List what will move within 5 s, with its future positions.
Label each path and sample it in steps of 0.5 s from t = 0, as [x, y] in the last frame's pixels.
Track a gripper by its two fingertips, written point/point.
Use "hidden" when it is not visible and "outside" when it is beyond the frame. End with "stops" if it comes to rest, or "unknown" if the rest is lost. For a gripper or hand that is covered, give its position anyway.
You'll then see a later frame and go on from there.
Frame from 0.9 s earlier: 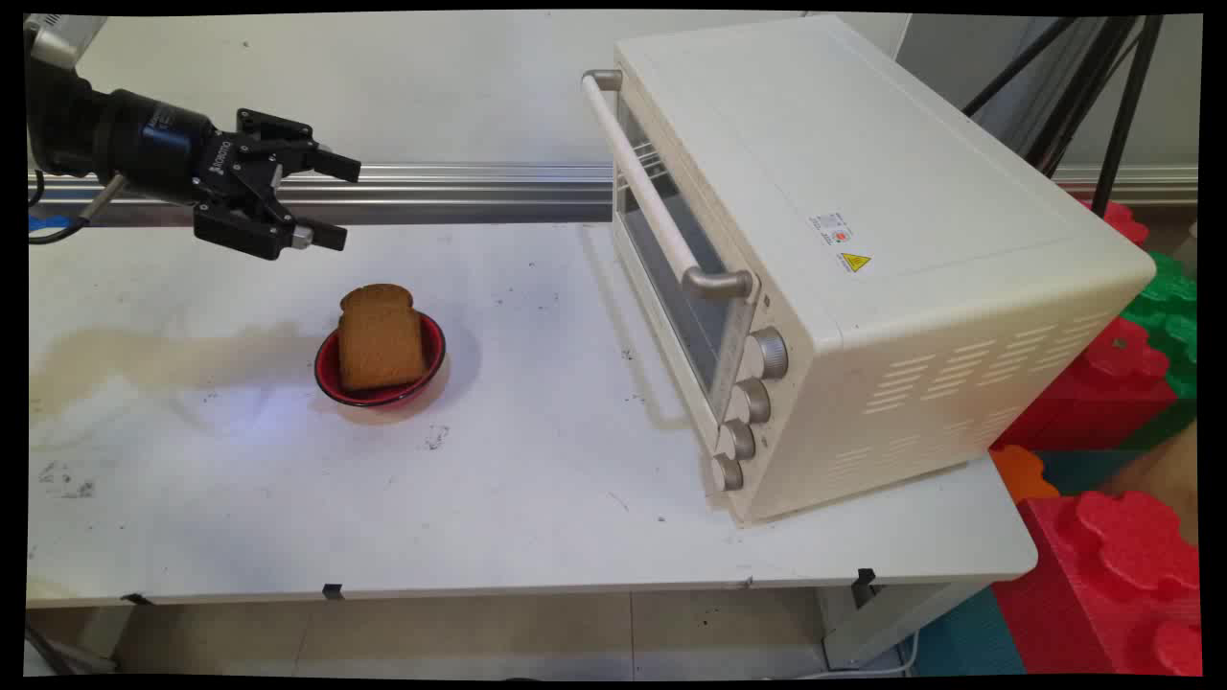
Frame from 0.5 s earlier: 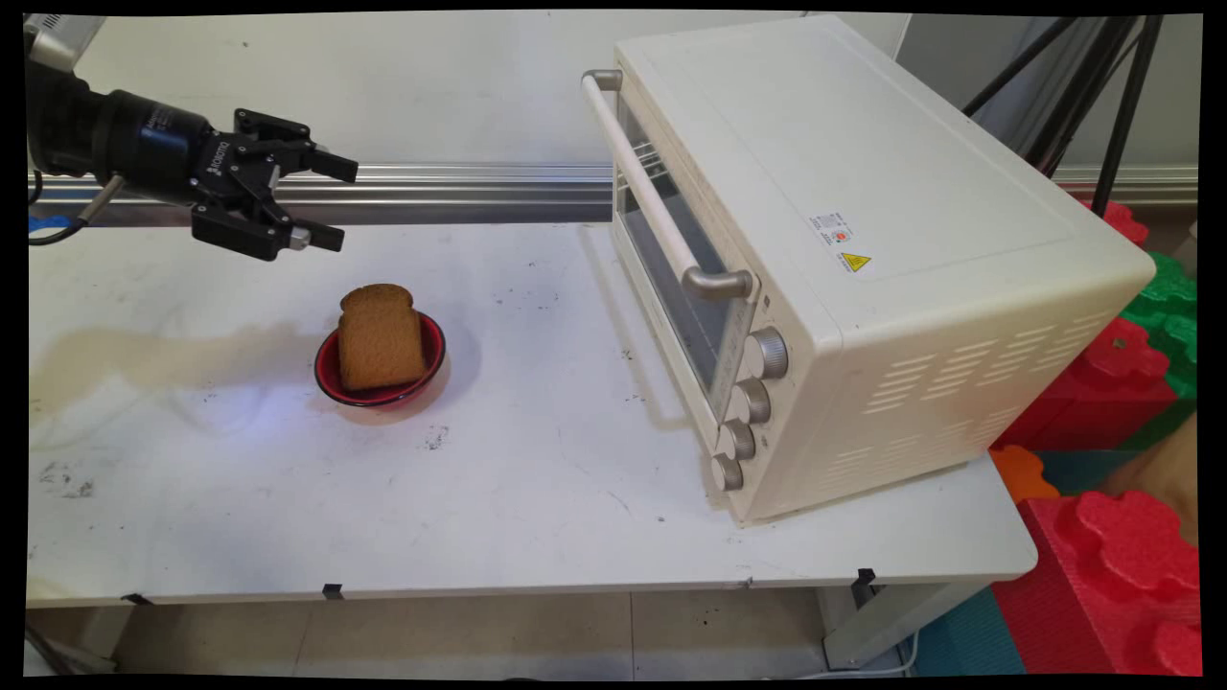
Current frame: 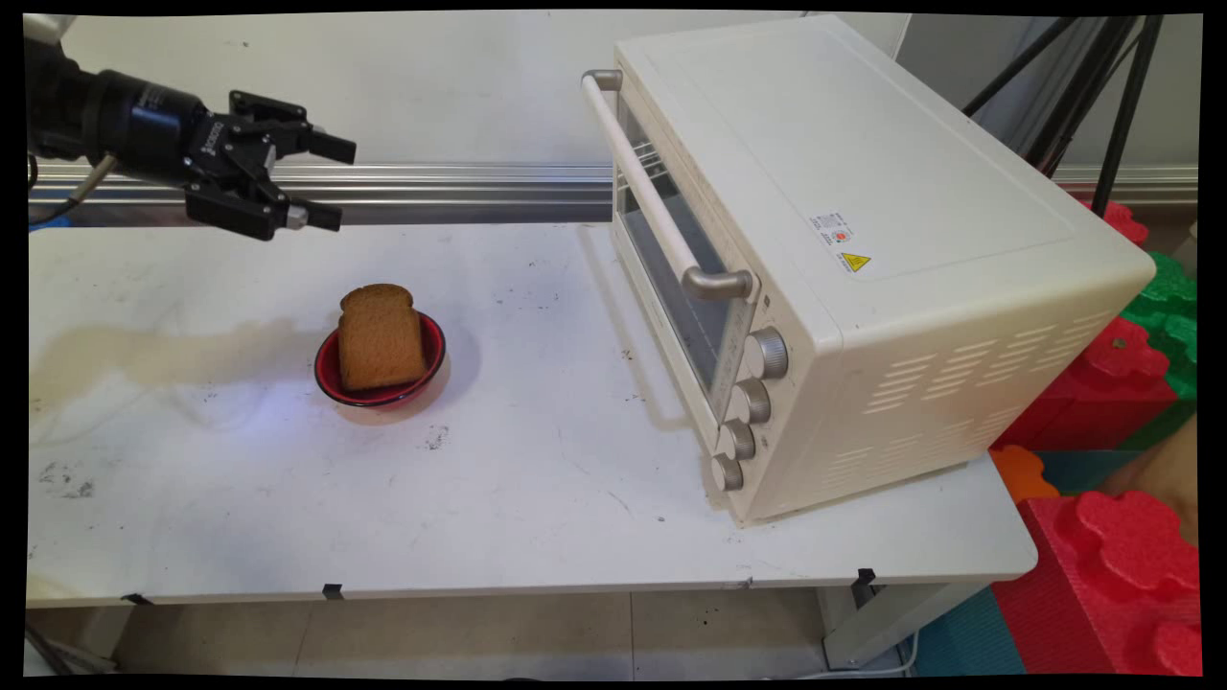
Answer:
black two-finger gripper: [353, 153]/[339, 219] [379, 109]/[368, 173] [405, 65]/[397, 127] [456, 40]/[458, 99] [527, 40]/[537, 99] [581, 55]/[595, 114] [614, 75]/[631, 133] [632, 86]/[649, 142] [654, 103]/[661, 130] [661, 120]/[660, 132] [660, 130]/[656, 142]

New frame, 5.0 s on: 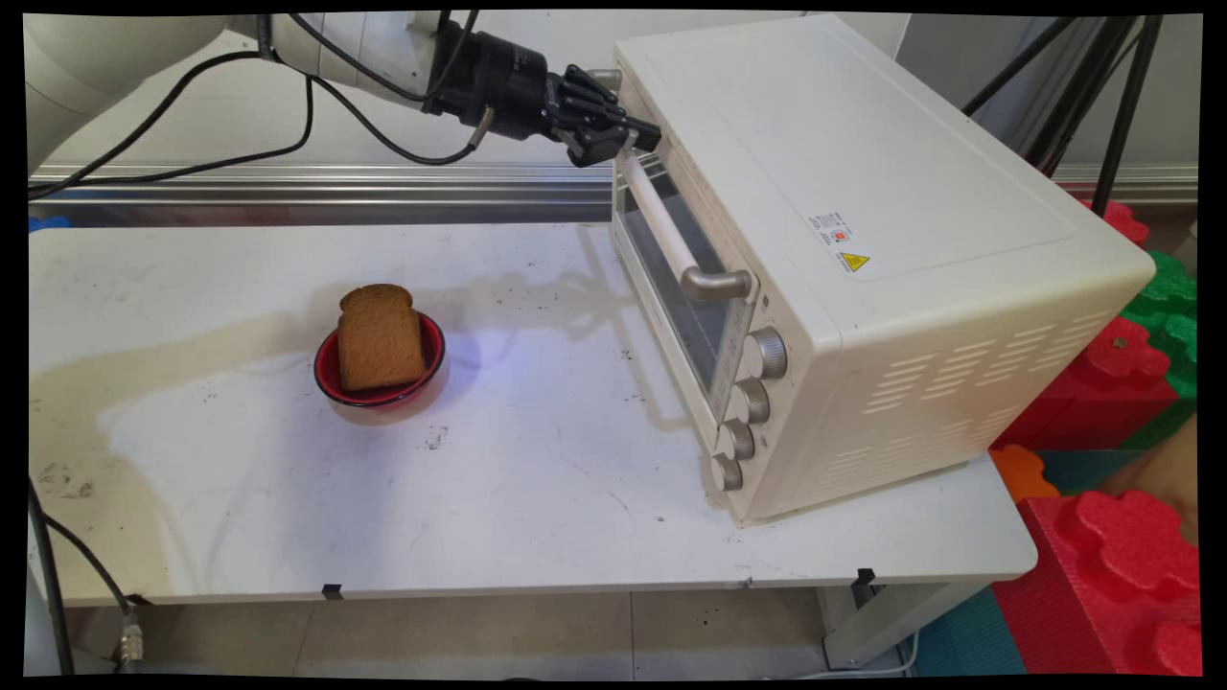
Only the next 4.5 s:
glass oven door with handle: [665, 245] [663, 245] [657, 248] [647, 251] [637, 255] [622, 264] [608, 276] [590, 290] [577, 304] [571, 314]
black two-finger gripper: [660, 130]/[656, 142] [652, 139]/[648, 151] [641, 148]/[637, 159] [626, 159]/[622, 171] [608, 172]/[604, 184] [582, 197]/[578, 209] [557, 222]/[553, 233] [526, 249]/[522, 261] [502, 278]/[499, 289] [491, 301]/[487, 312]

